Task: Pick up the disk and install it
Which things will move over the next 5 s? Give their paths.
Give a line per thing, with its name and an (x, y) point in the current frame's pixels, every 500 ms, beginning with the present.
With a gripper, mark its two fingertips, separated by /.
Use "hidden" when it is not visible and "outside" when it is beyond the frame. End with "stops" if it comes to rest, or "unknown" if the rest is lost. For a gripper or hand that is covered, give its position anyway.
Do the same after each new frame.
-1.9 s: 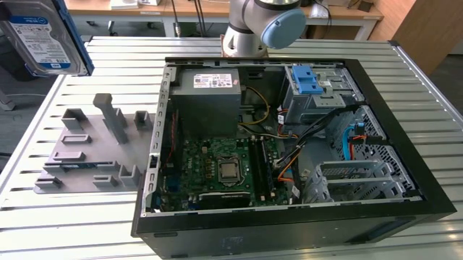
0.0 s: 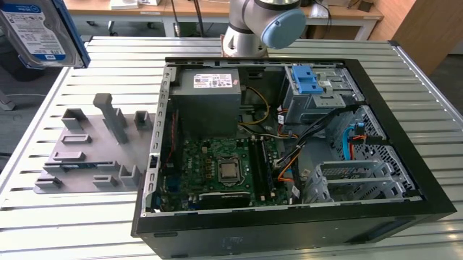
hard disk in blue caddy: (35, 25) (33, 21) (31, 16) (29, 12) stops
gripper: (7, 4)/outside outside outside outside stops

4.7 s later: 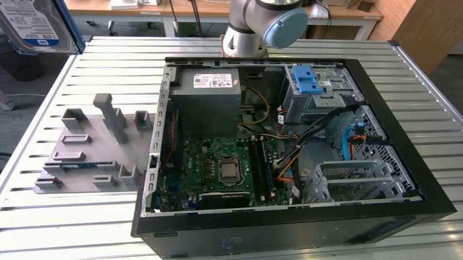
hard disk in blue caddy: (27, 11) (28, 11) (29, 11) (30, 11) (31, 11) (32, 11) (33, 11) (34, 11) stops

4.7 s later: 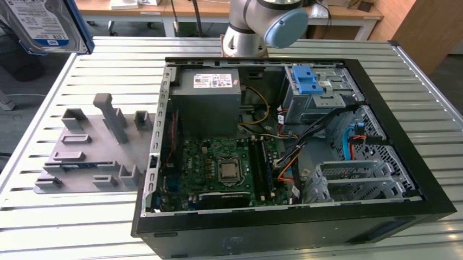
hard disk in blue caddy: (37, 11) (38, 11) (38, 12) (39, 12) (40, 12) (41, 12) (42, 12) (41, 14) (43, 15) (48, 15) (50, 16)

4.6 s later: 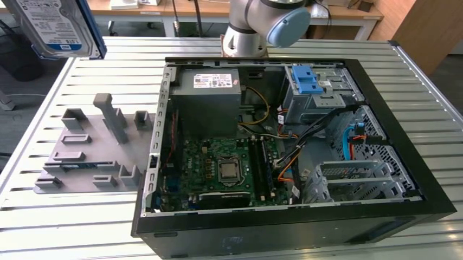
hard disk in blue caddy: (49, 15) (50, 17) (52, 18) (56, 19) (61, 20) (66, 21) (71, 21) (75, 22) (82, 22) (86, 24) (87, 27)
gripper: outside outside outside/(10, 2) outside/(16, 3) outside/(17, 5) outside/(23, 6) outside/(30, 6) outside/(37, 6) outside/(46, 6) outside/(51, 7) (58, 1)/(50, 11)

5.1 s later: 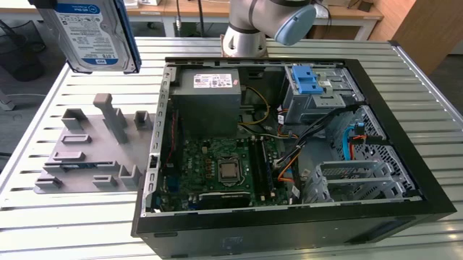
hard disk in blue caddy: (87, 27) (89, 30) (98, 31) (105, 31) (110, 31) (115, 31) (122, 32) (130, 33) (134, 36) (135, 42) (137, 45)
gripper: (58, 1)/(50, 12) (60, 4)/(52, 14) (70, 4)/(62, 15) (78, 4)/(71, 15) (82, 4)/(75, 15) (86, 5)/(80, 15) (95, 5)/(89, 16) (103, 6)/(98, 16) (107, 8)/(101, 19) (104, 15)/(98, 27) (107, 17)/(102, 29)

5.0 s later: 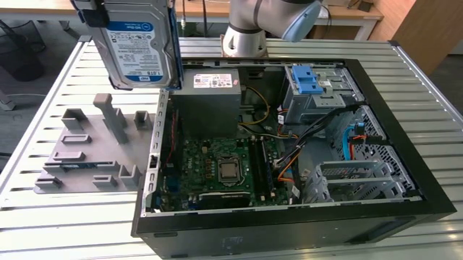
hard disk in blue caddy: (137, 45) (148, 46) (152, 46) (152, 46) (153, 46) (154, 46) (155, 46) (156, 46) stops
gripper: (107, 17)/(102, 29) (121, 18)/(116, 30) (123, 18)/(118, 30) (124, 18)/(119, 30) (125, 18)/(120, 30) (126, 18)/(121, 30) (127, 18)/(122, 30) (128, 18)/(124, 30) stops

